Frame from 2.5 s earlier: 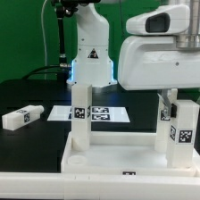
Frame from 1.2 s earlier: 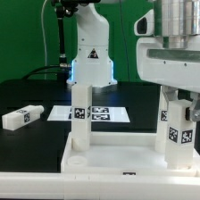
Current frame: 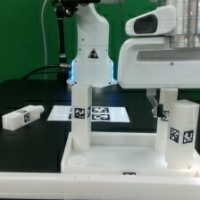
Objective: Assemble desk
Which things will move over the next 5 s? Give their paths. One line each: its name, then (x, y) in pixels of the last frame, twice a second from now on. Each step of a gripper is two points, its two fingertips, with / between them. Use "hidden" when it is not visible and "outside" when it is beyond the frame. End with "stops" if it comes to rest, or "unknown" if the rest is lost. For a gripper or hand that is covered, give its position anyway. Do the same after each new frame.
white square tabletop: (129, 157) (129, 157) (129, 157) (126, 157) (122, 155) (117, 153) (116, 153) (113, 152) stops
white table leg: (182, 135) (182, 135) (182, 135) (179, 135) (173, 135) (167, 135) (169, 133) (165, 132) stops
white table leg: (82, 117) (82, 117) (82, 117) (81, 116) (81, 115) (80, 113) (74, 115) (72, 114) stops
white table leg: (167, 120) (167, 120) (167, 120) (166, 120) (164, 119) (163, 119) (157, 118) (155, 117) stops
gripper: (164, 116)/outside (164, 120)/outside (170, 120)/(195, 117) (174, 119)/(192, 118) (169, 119)/(189, 120) (154, 117)/(175, 121) (144, 107)/(186, 113) (98, 80)/(138, 83) (97, 81)/(136, 84) (29, 83)/(64, 86) (25, 87)/(59, 89)

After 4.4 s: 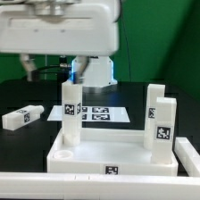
white table leg: (22, 117) (22, 117) (22, 117) (22, 117) (22, 117) (22, 117) (22, 117) (22, 117) (22, 117) (23, 115) (23, 109)
gripper: (38, 81)/(73, 83) (28, 86)/(62, 88) (1, 99)/(26, 103) (2, 101)/(27, 105) outside/(14, 109) outside/(18, 108) outside/(19, 113) (2, 114)/(23, 117) (1, 119)/(21, 122) (5, 121)/(14, 123) (5, 113)/(15, 114)

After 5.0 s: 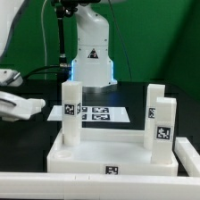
white table leg: (23, 109) (20, 99) (17, 93) (14, 97) (15, 95) (21, 97) (29, 100) (38, 104) (45, 106) (50, 106) (64, 109)
gripper: (5, 113)/(15, 114) (2, 101)/(13, 102) outside/(10, 93) outside/(9, 88) outside/(9, 79) (8, 74)/(25, 74) (17, 75)/(35, 75) (29, 74)/(47, 74) (36, 75)/(55, 77) (40, 76)/(59, 77) (53, 81)/(72, 82)

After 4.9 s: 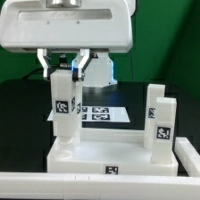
white table leg: (72, 113) (72, 113) (72, 113) (72, 113) (72, 113) (68, 113) stops
white table leg: (154, 117) (154, 117) (154, 117) (154, 117) (154, 117) (151, 116) stops
white table leg: (64, 108) (66, 109) (64, 116) (63, 121) (62, 124) (61, 125) (64, 124) stops
gripper: (54, 80)/(73, 80) (54, 82)/(73, 82) (54, 87)/(73, 88) (52, 90)/(71, 91) (53, 96)/(71, 97) (52, 96)/(71, 97) (43, 96)/(80, 98) (36, 85)/(78, 87) (38, 88)/(80, 90) (44, 96)/(84, 96) (46, 100)/(80, 100)

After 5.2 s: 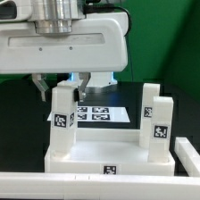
gripper: (53, 101)/(73, 100) (54, 101)/(72, 101) (57, 100)/(70, 102) (61, 100)/(67, 104) (58, 98)/(72, 106) (51, 99)/(79, 104) (42, 104)/(81, 106) (39, 105)/(81, 104) (53, 105)/(72, 105) (53, 105)/(72, 105) (54, 105)/(70, 107)

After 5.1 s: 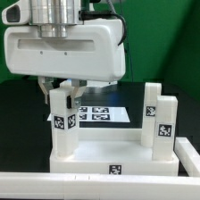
white square tabletop: (113, 151) (116, 153) (120, 156) stops
white table leg: (165, 129) (168, 131) (172, 137) (172, 137) (172, 137) (172, 137) (172, 137) (172, 137) (171, 137) (172, 136) (174, 135)
white table leg: (70, 113) (74, 114) (83, 115) stops
white table leg: (151, 115) (156, 117) (166, 121) stops
white table leg: (64, 124) (66, 125) (69, 125) (69, 125) (69, 125) (69, 125) (69, 125) (69, 125) (68, 126) (69, 126) (72, 127)
gripper: (55, 105)/(69, 107) (59, 105)/(67, 108) (60, 104)/(70, 110) (57, 104)/(87, 110) (52, 106)/(92, 108) (49, 108)/(91, 107) (57, 109)/(82, 107) (59, 108)/(78, 107) (60, 107)/(76, 109) (62, 108)/(73, 111) (66, 108)/(73, 112)

